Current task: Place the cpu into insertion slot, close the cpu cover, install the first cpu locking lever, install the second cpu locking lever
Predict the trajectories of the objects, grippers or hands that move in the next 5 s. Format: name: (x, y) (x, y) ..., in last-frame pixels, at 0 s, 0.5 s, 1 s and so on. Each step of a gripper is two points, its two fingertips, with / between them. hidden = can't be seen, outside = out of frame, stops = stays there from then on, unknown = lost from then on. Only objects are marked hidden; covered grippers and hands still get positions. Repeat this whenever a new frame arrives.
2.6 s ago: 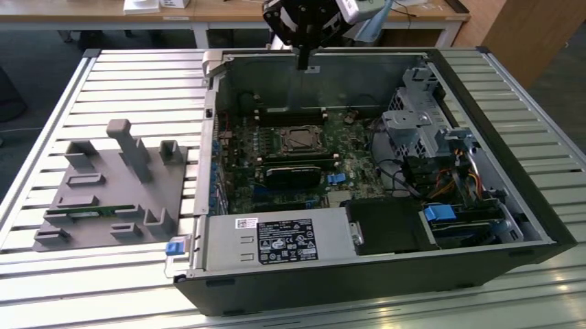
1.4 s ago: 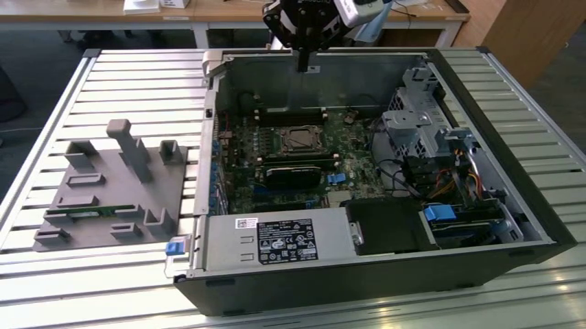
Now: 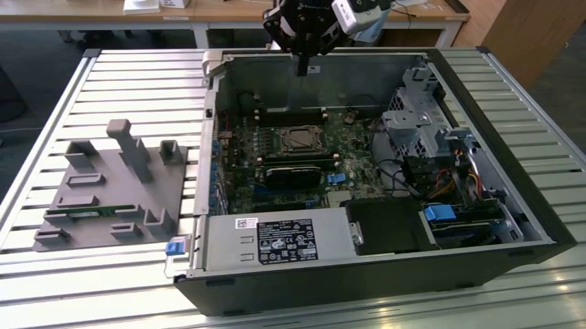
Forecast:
gripper: (301, 80)/(300, 80) (301, 84)/(300, 84) (301, 87)/(301, 87) (301, 93)/(300, 93) (301, 93)/(300, 93) (301, 94)/(300, 94) (301, 96)/(300, 96) (301, 97)/(301, 97) (301, 101)/(301, 101) stops

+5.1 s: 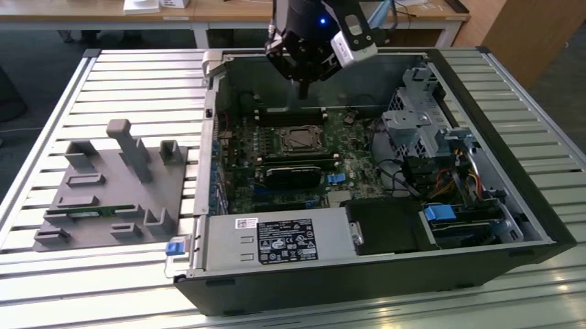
gripper: (301, 103)/(301, 103) (303, 104)/(303, 104) (303, 106)/(303, 106) (303, 109)/(303, 109) (303, 112)/(302, 112) (303, 115)/(302, 115) (302, 118)/(302, 118) (302, 119)/(302, 119) (303, 123)/(302, 123) (303, 127)/(302, 127) (303, 130)/(302, 130)

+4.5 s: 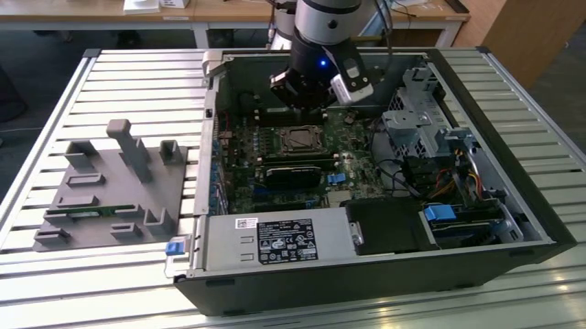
gripper: (303, 127)/(302, 127) (303, 130)/(302, 130) (303, 133)/(303, 133) (303, 134)/(303, 134) (304, 135)/(303, 135) (306, 137)/(305, 137) (306, 139)/(305, 139) (305, 141)/(305, 141) (305, 143)/(305, 143) (305, 145)/(304, 145) (302, 146)/(301, 146)

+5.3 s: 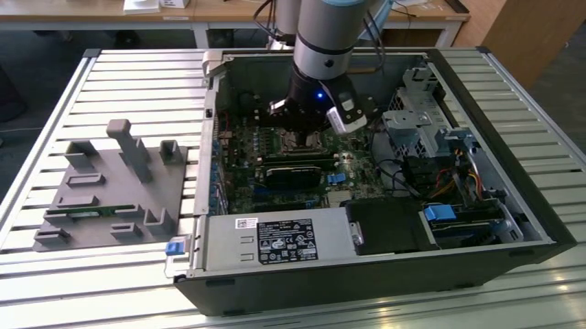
gripper: (301, 147)/(300, 147) (299, 149)/(298, 149) (298, 147)/(298, 147) (298, 149)/(298, 149) (295, 150)/(295, 150) (294, 152)/(293, 152) (293, 154)/(293, 154) (292, 156)/(292, 156) (289, 157)/(288, 157) stops

